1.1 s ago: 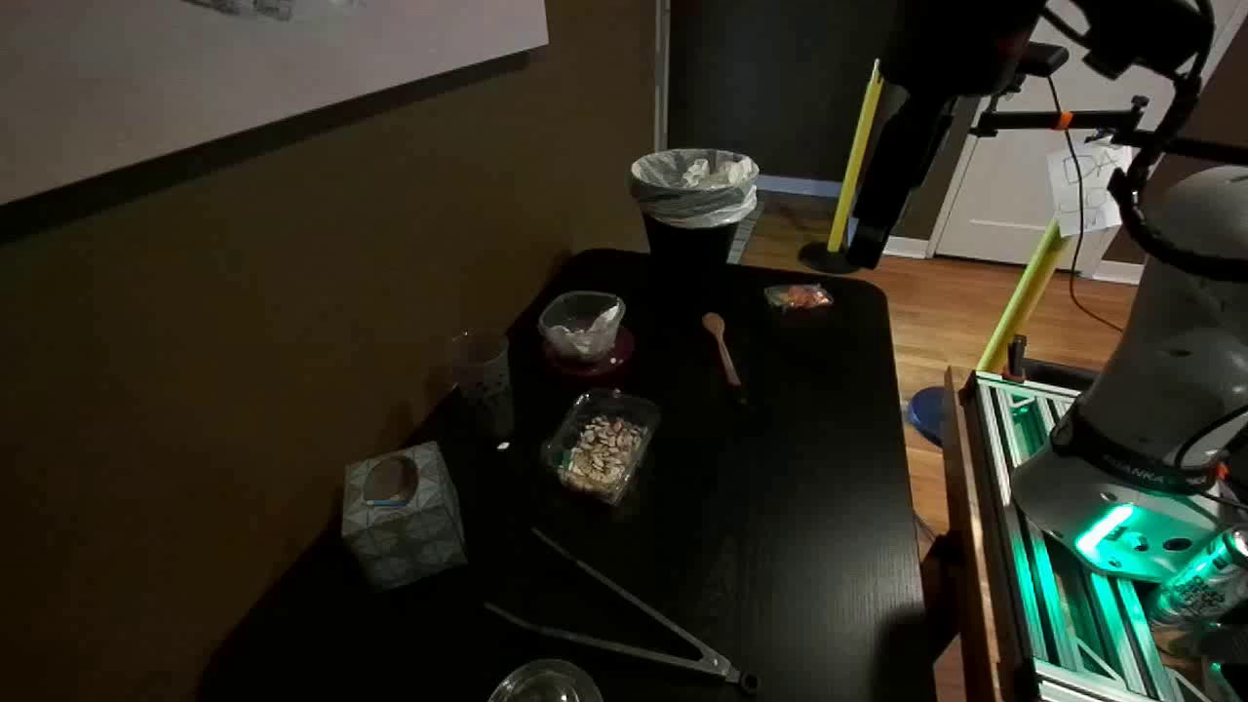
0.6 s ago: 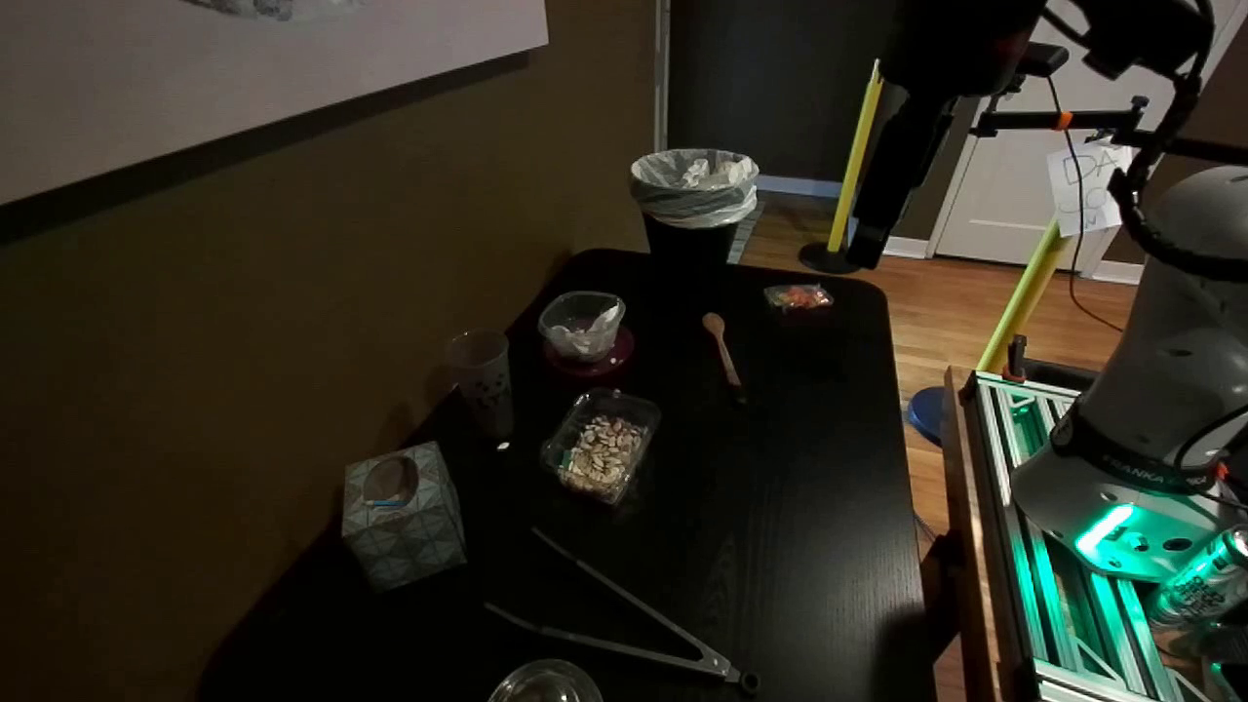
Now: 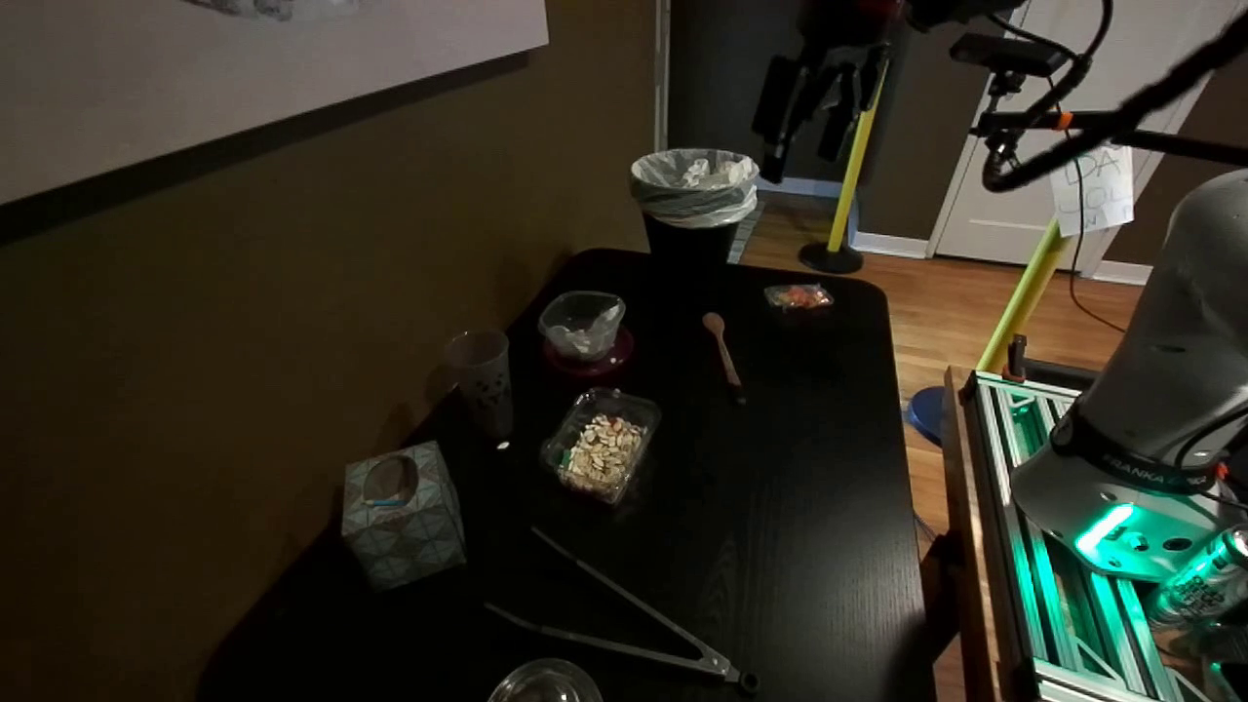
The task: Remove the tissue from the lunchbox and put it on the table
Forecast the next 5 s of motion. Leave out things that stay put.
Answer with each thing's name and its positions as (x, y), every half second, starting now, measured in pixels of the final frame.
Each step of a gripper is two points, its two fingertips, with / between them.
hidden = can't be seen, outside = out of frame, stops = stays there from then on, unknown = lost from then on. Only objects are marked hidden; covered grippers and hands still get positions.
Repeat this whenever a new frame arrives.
gripper: (823, 157)/(771, 178) (770, 124)/(712, 132) (763, 122)/(704, 129) (754, 137)/(696, 137) (730, 177)/(679, 170) (722, 182)/(671, 176) (691, 207)/(647, 210) (683, 197)/(640, 200) (643, 174)/(611, 185) (628, 201)/(600, 212) (628, 234)/(602, 248)

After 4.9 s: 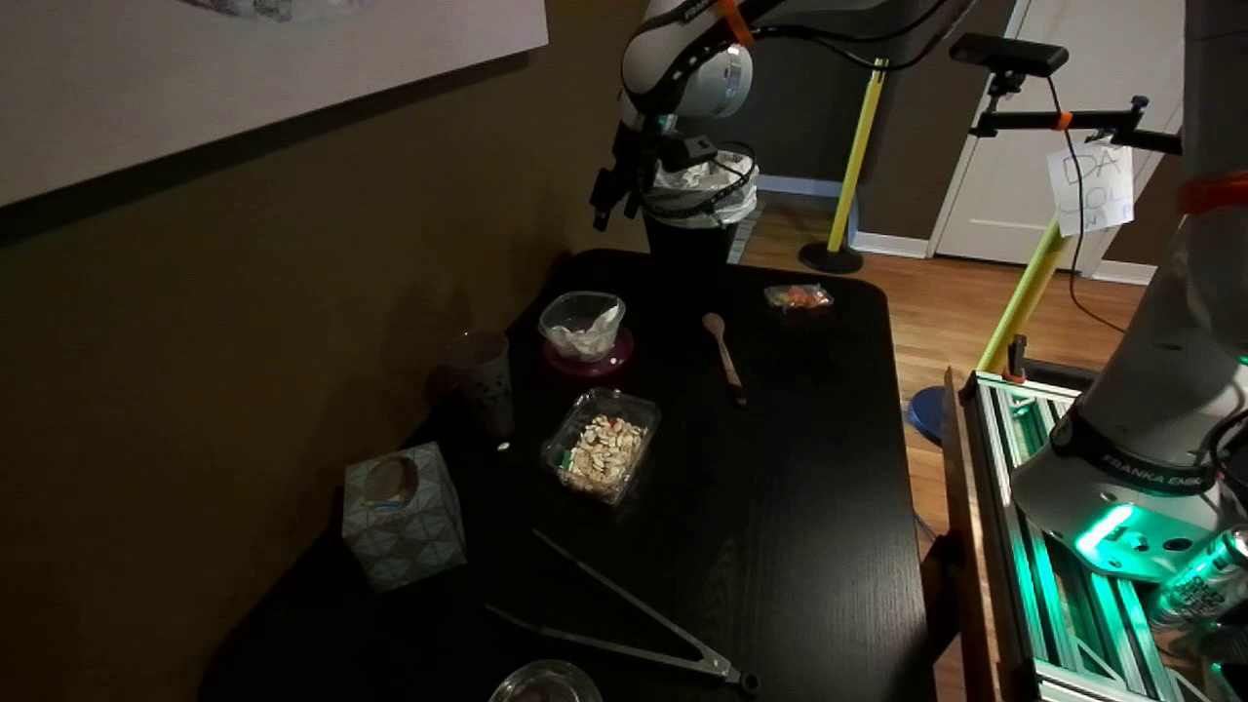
white tissue: (585, 333) (585, 333) (585, 333) (585, 333) (585, 333) (585, 333) (585, 323) (583, 286) (582, 248) (606, 228) (653, 271)
gripper: (628, 215)/(601, 227) (623, 281)/(601, 299) (615, 287)/(595, 305) (614, 298)/(595, 314) (611, 303)/(592, 317) (616, 307)/(602, 318) (608, 313)/(608, 314) (581, 290)/(581, 290) (571, 218)/(571, 218) (597, 184)/(597, 184) (651, 234)/(650, 234)

